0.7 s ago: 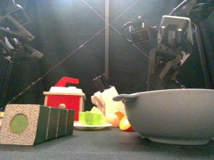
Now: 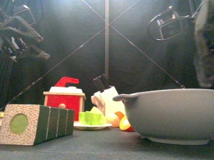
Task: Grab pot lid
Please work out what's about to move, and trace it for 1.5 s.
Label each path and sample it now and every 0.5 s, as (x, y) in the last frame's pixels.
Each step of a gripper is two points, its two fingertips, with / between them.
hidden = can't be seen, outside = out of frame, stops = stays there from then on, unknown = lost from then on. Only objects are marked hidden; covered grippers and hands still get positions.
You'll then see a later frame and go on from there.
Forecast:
robot's left gripper: (49, 55)/(40, 36) (56, 62)/(50, 44) (61, 67)/(57, 51) (61, 67)/(57, 51)

